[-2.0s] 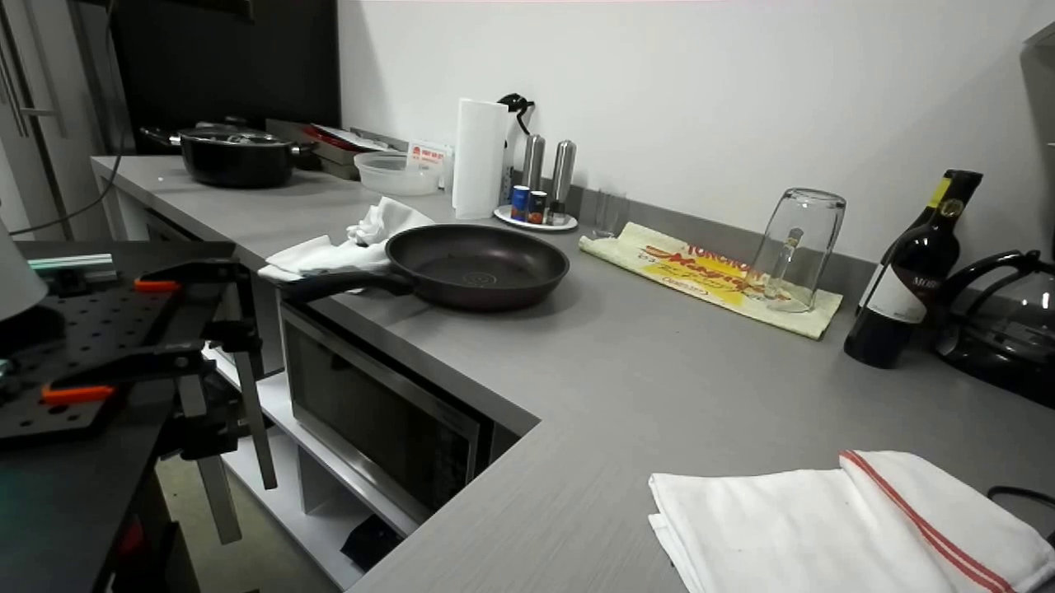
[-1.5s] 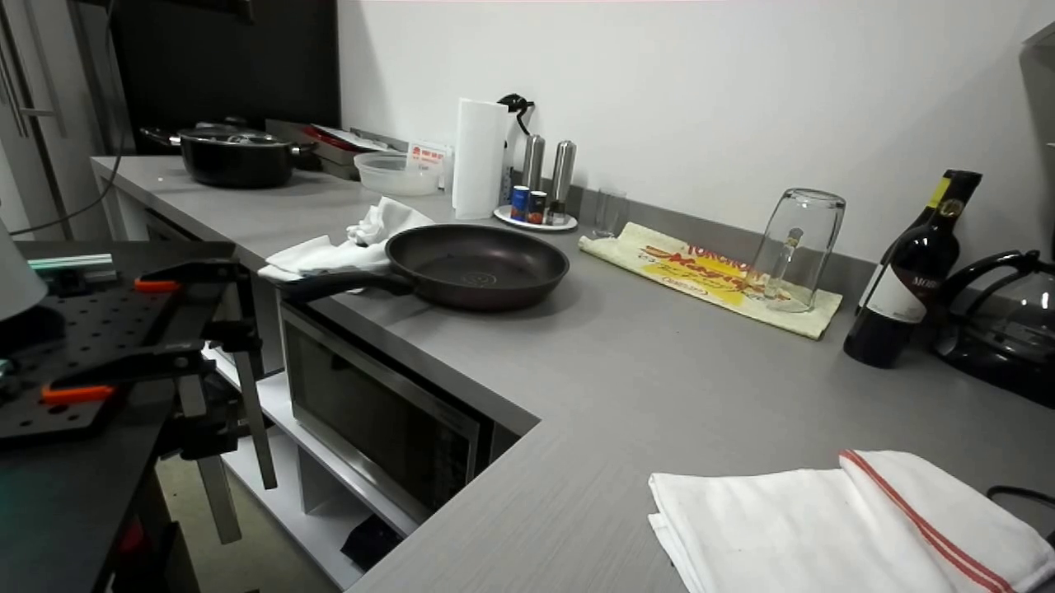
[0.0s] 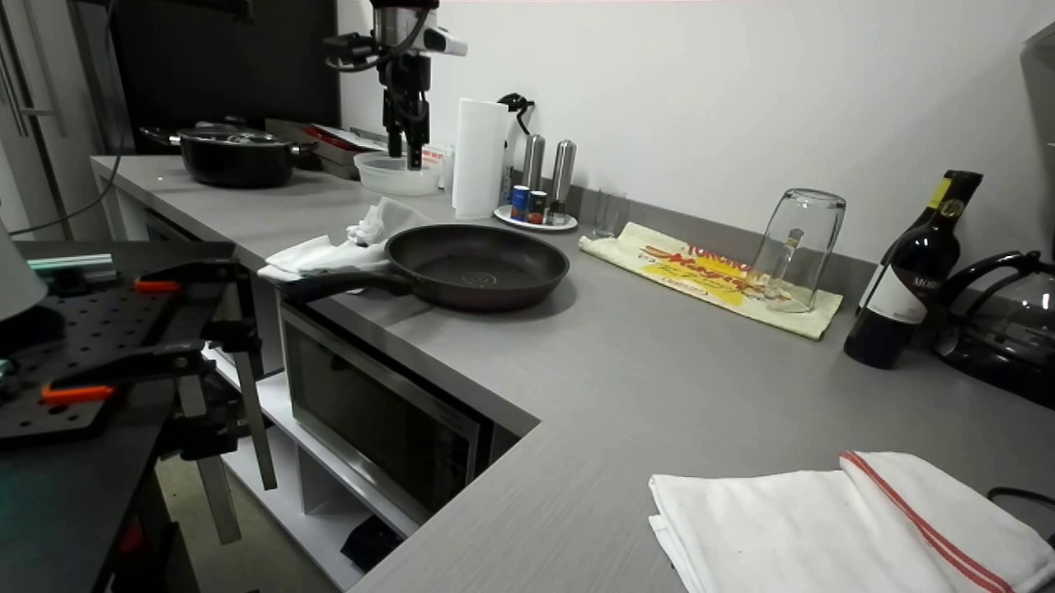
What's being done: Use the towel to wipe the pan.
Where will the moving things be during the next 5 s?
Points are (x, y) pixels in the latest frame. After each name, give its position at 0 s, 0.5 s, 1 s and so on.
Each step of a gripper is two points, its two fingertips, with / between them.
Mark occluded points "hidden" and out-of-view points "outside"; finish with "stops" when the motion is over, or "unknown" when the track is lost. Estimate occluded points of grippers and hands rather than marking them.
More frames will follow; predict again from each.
crumpled white paper towel: (391, 222) (391, 222) (391, 222) (391, 222) (391, 222) (391, 222) (390, 222) (388, 222) (407, 216) (454, 200) (502, 183)
gripper: (415, 171)/(397, 159) (416, 191)/(405, 179) (404, 195)/(396, 182) (389, 204)/(384, 190) (382, 217)/(372, 200) (397, 229)/(380, 210) (391, 239)/(371, 219) (379, 236)/(370, 226) (378, 219)/(375, 216) (393, 141)/(390, 138) (484, 143)/(479, 141)

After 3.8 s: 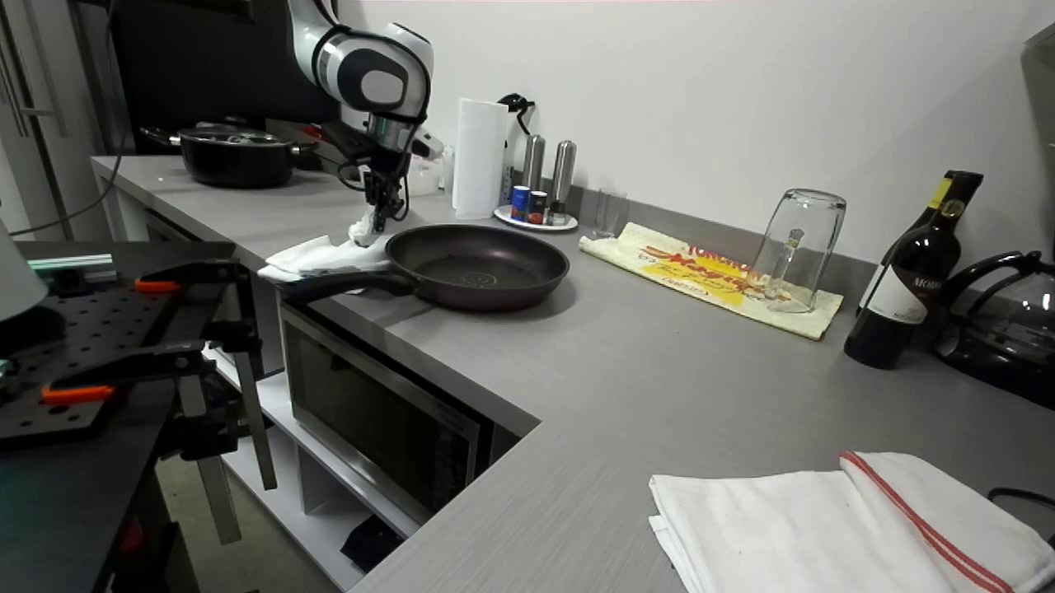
crumpled white paper towel: (387, 222) (435, 206) (483, 190) (527, 176) (527, 202) (526, 228) (527, 248) (529, 250) (523, 252) (507, 259) (492, 266)
gripper: (378, 232)/(375, 229) (377, 170)/(374, 166) (449, 130)/(445, 127) (510, 173)/(505, 172) (518, 215)/(512, 214) (513, 237)/(506, 237) (509, 253)/(503, 254) (513, 256)/(507, 258) (508, 264)/(502, 267) (492, 285)/(486, 287) (473, 291)/(468, 292)

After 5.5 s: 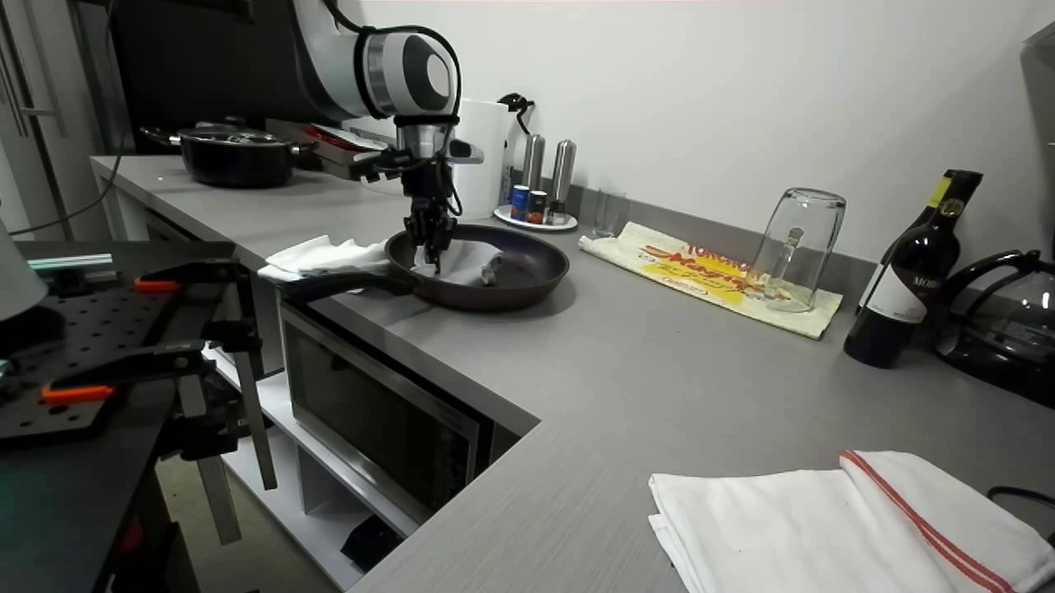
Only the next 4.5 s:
crumpled white paper towel: (457, 262) (419, 248) (415, 242) (440, 188) (417, 165) (363, 182) (351, 193) (348, 206) stops
black frying pan: (457, 270) (432, 263) stops
white cloth with blue stripe: (326, 260) (308, 260) stops
gripper: (434, 278)/(430, 277) (394, 254)/(392, 252) (395, 240)/(394, 238) (422, 181)/(420, 178) (403, 154)/(400, 152) (349, 172)/(346, 170) (339, 182)/(335, 179) (351, 192)/(338, 181) (372, 176)/(346, 156) (407, 141)/(379, 119)

